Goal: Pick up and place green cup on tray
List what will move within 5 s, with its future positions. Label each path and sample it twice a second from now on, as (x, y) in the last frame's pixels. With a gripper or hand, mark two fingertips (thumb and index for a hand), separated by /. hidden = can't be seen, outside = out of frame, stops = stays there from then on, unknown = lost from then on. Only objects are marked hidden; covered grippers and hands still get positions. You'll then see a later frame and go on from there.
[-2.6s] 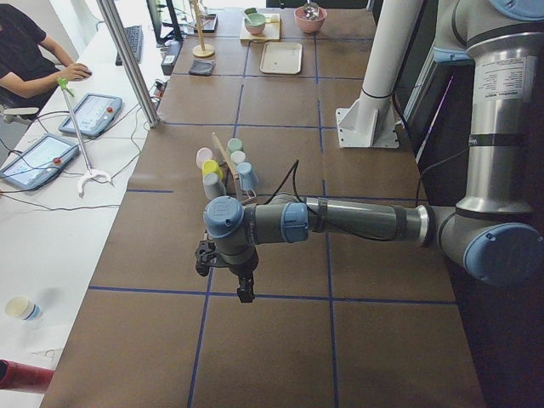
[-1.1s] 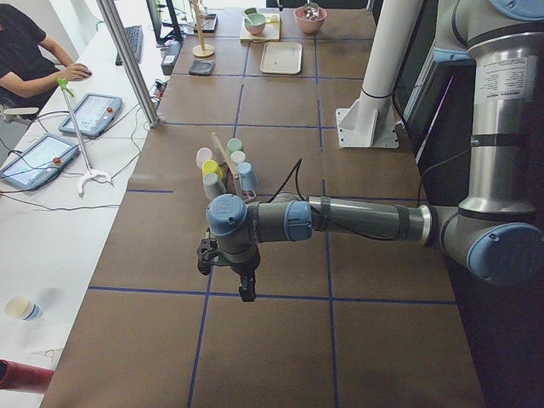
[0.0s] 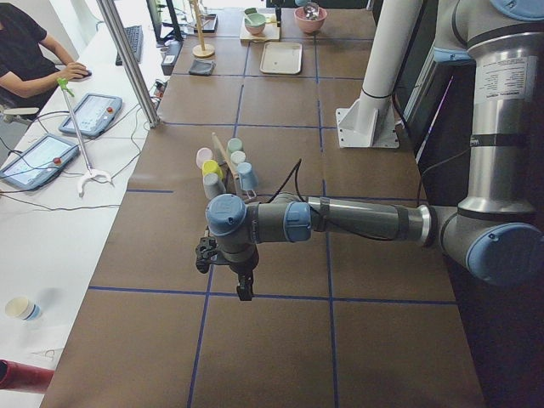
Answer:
cream rectangular tray: (281, 58) (281, 58) (281, 58) (281, 58) (281, 58) (282, 58) (283, 58) (282, 61) (278, 76) (274, 90) (274, 102)
hand on the left: (81, 67)/(88, 72) (81, 68)/(90, 73) (82, 68)/(91, 73) (82, 68)/(92, 73) (82, 68)/(92, 73) (77, 63)/(86, 68) (72, 59)/(80, 62) (68, 56)/(76, 58) (68, 58)/(75, 59) stops
robot's right gripper: (279, 29)/(279, 23) (283, 39)/(283, 33) (283, 43)/(283, 38) (284, 45)/(284, 40) (284, 46)/(284, 41) (285, 46)/(285, 43) (285, 46)/(285, 45) (282, 45)/(282, 44) (277, 49)/(277, 49) (274, 68)/(274, 68) (277, 92)/(277, 91)

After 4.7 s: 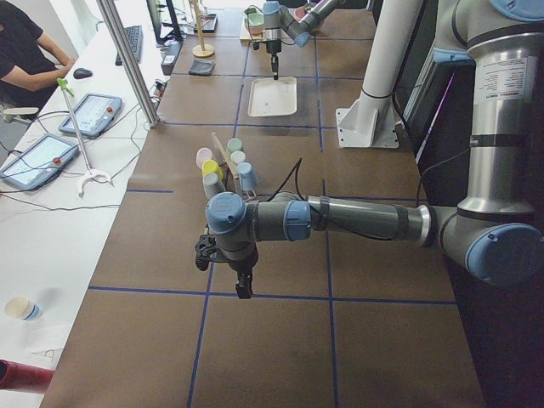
cream rectangular tray: (273, 96) (274, 105) (276, 115) (278, 124) stops
robot's left gripper: (249, 293)/(252, 263) (249, 292)/(252, 262) (249, 293)/(252, 263) (249, 293)/(252, 263) (247, 289)/(250, 259) (243, 256)/(249, 227) (234, 188)/(249, 168) (235, 146)/(254, 134) (243, 133)/(262, 127) (241, 127)/(261, 128) (234, 121)/(254, 131)
robot's right gripper: (275, 78)/(275, 78) (278, 97)/(278, 97) (280, 102)/(280, 102) (280, 103)/(280, 103) (279, 101)/(279, 97) (272, 79)/(275, 73) (269, 62)/(271, 56) (271, 56)/(273, 50) (273, 47)/(275, 41) (277, 33)/(277, 26) (280, 27)/(280, 20)

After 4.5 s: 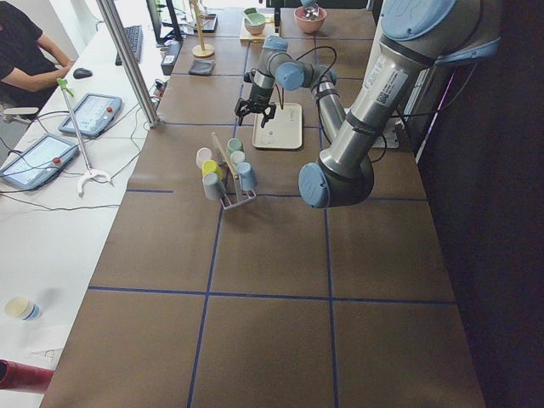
robot's left gripper: (241, 126)/(261, 129) (234, 121)/(254, 131) (234, 130)/(253, 141) (230, 133)/(249, 144) (231, 136)/(249, 147) (231, 138)/(249, 150) (231, 140)/(249, 152) (230, 143)/(248, 155) (227, 146)/(244, 158) stops

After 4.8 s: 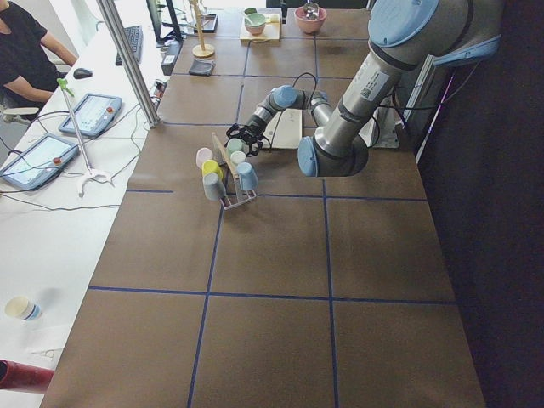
pale green cup: (235, 148) (234, 145) (234, 143) (238, 135) (244, 124) (249, 114) (254, 104) (260, 100) (267, 103) (272, 108) (275, 113)
robot's left gripper: (226, 149)/(243, 161) (225, 150)/(239, 160) (226, 146)/(239, 155) (228, 136)/(241, 146) (233, 121)/(246, 132) (241, 111)/(253, 117) (244, 99)/(254, 98) (252, 97)/(261, 92) (262, 102)/(272, 96) (267, 111)/(277, 104) (268, 114)/(279, 107)

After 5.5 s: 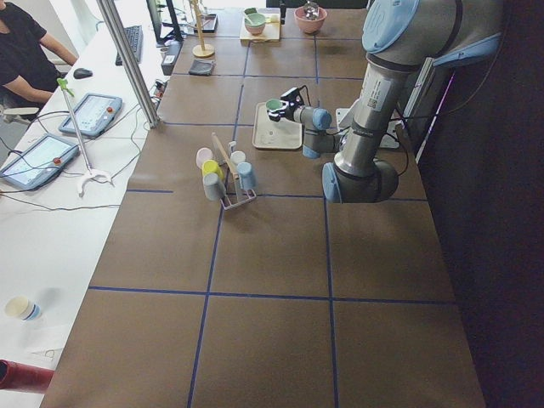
robot's left gripper: (268, 112)/(280, 104) (268, 112)/(281, 103) (266, 108)/(280, 99) (257, 94)/(271, 87) (236, 99)/(249, 91) (218, 134)/(230, 121) (215, 173)/(225, 154) (207, 232)/(216, 208) (230, 288)/(233, 257) (240, 297)/(239, 265) (243, 295)/(241, 263)
robot's right gripper: (283, 25)/(283, 18) (283, 25)/(283, 18) (283, 25)/(283, 19) (283, 25)/(283, 19) (282, 24)/(283, 17) (282, 23)/(283, 17) (282, 23)/(283, 17) (282, 19)/(283, 13) (281, 13)/(283, 7) (281, 7)/(281, 0) (276, 6)/outside

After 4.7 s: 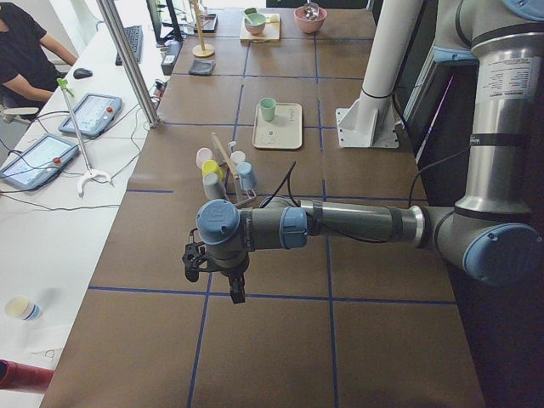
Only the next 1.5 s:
robot's left gripper: (241, 296)/(239, 264) (248, 296)/(246, 264) (258, 299)/(260, 267) (260, 293)/(263, 262)

